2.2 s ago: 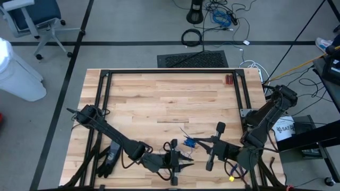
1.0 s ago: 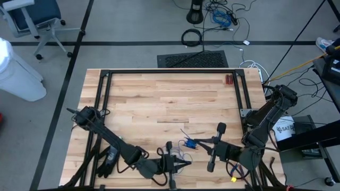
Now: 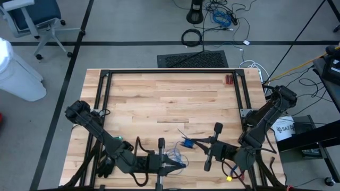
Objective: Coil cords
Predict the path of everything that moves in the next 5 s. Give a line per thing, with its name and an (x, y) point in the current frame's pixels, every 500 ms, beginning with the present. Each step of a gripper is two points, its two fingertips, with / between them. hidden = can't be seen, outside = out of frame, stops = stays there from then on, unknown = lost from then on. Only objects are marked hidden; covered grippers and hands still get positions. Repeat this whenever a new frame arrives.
spool of blue wire: (188, 143) (187, 144) (188, 144) (188, 144) (187, 144) (186, 143) (186, 142) (186, 143) (187, 147) (191, 152) (196, 157)
robot's left gripper: (186, 166)/(186, 166) (196, 162)/(196, 162) (200, 157)/(200, 157) (200, 156)/(200, 156) (200, 158)/(200, 158) (199, 153)/(199, 153) (198, 151)/(198, 152) (198, 151)/(198, 154) (195, 160)/(195, 166) (192, 169)/(192, 176) (191, 171)/(191, 177)
robot's right gripper: (191, 140)/(191, 140) (190, 141)/(190, 141) (190, 140)/(190, 140) (189, 140)/(189, 140) (189, 141)/(189, 141) (189, 139)/(189, 139) (189, 139)/(189, 139) (188, 139)/(188, 139) (188, 143)/(188, 143) (190, 145)/(190, 145) (197, 152)/(197, 152)

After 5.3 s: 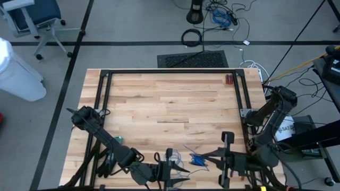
spool of blue wire: (198, 160) (200, 162) (201, 163) (201, 163) (201, 163) (201, 163) (202, 164) (204, 166) (208, 167) (209, 166) (204, 160)
robot's left gripper: (190, 173)/(190, 179) (189, 179)/(188, 186) (192, 168)/(193, 177) (196, 172)/(196, 181) (196, 173)/(196, 181) (196, 174)/(196, 180) (197, 173)/(197, 173) (198, 167)/(198, 168) (188, 160)/(188, 160) (173, 156)/(173, 156) (167, 151)/(167, 151)
robot's right gripper: (201, 156)/(201, 156) (205, 159)/(205, 159) (205, 159)/(205, 159) (205, 159)/(205, 159) (205, 159)/(205, 159) (205, 159)/(205, 159) (205, 159)/(205, 159) (206, 160)/(206, 160) (213, 163)/(213, 163) (214, 162)/(214, 162) (211, 159)/(211, 159)

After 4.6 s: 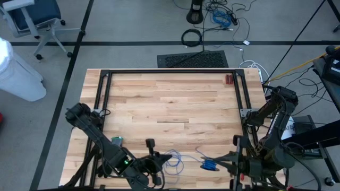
spool of blue wire: (209, 165) (203, 159) (197, 158) (192, 156) (187, 150) (183, 145) (183, 146) (184, 147) (186, 149) (190, 151) (192, 154)
robot's left gripper: (172, 155)/(172, 155) (167, 151)/(167, 151) (164, 151)/(164, 151) (158, 157)/(158, 158) (164, 156)/(164, 156) (179, 162)/(179, 162) (188, 157)/(188, 157) (191, 157)/(191, 157) (188, 156)/(188, 156) (185, 160)/(185, 163) (184, 155)/(185, 159)
robot's right gripper: (214, 161)/(214, 161) (208, 157)/(208, 157) (199, 155)/(199, 155) (193, 151)/(193, 151) (184, 145)/(184, 145) (184, 140)/(184, 140) (183, 139)/(183, 139) (183, 139)/(183, 139) (189, 145)/(189, 145) (193, 146)/(193, 146) (195, 148)/(195, 148)

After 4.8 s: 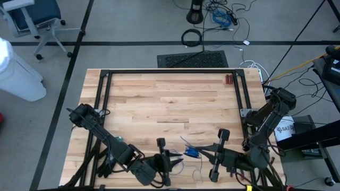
spool of blue wire: (192, 152) (191, 156) (191, 159) (191, 162) (191, 163) (190, 164) (187, 162) (191, 157) stops
robot's left gripper: (183, 155)/(183, 159) (183, 157)/(184, 161) (182, 157)/(183, 161) (184, 164)/(185, 169) (186, 168)/(186, 169) (185, 168)/(185, 168) (183, 164)/(183, 164) (186, 161)/(186, 161) (185, 162)/(185, 162) stops
robot's right gripper: (195, 147)/(195, 147) (195, 149)/(195, 149) (195, 153)/(195, 153) (193, 157)/(193, 157) (192, 158)/(192, 158) (195, 159)/(195, 156) (199, 160)/(199, 156) (196, 156)/(196, 152) (196, 159)/(195, 155) (193, 157)/(193, 155) (193, 154)/(193, 154)

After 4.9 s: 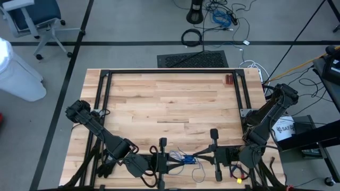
spool of blue wire: (189, 159) (190, 157) (197, 151) (204, 156) (208, 158) (208, 158) (208, 159) (208, 159) (208, 159) (208, 159) (204, 159)
robot's left gripper: (185, 162)/(185, 163) (183, 163)/(183, 168) (183, 167)/(183, 172) (196, 162)/(196, 169) (203, 162)/(203, 173) (204, 165)/(205, 175) (206, 167)/(206, 176) (206, 167)/(206, 175) (206, 169)/(206, 172) (205, 167)/(205, 167) (195, 160)/(195, 160)
robot's right gripper: (193, 155)/(193, 155) (193, 152)/(193, 152) (203, 147)/(203, 147) (212, 152)/(212, 152) (214, 153)/(214, 153) stops

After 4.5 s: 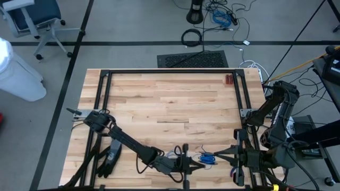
spool of blue wire: (208, 159) (204, 159) (201, 160) (198, 160) (192, 156) (187, 151) (182, 146) (179, 141) (179, 139) (180, 141) (182, 145)
loose blue wire: (181, 161) (178, 161) (176, 161) stops
robot's left gripper: (205, 167)/(205, 167) (195, 160)/(195, 160) (179, 157)/(179, 157) (170, 161)/(170, 161) (166, 164)/(166, 164) (171, 159)/(171, 159) (173, 158)/(173, 158) (180, 156)/(180, 156) (188, 151)/(188, 151) (191, 150)/(191, 150) (190, 154)/(190, 154)
robot's right gripper: (214, 154)/(214, 154) (214, 154)/(214, 154) (213, 156)/(213, 156) (204, 156)/(204, 156) (196, 152)/(196, 152) (189, 145)/(189, 145) (187, 144)/(187, 144) (184, 137)/(184, 137) (185, 135)/(185, 135) (185, 137)/(185, 137) (187, 142)/(187, 142)

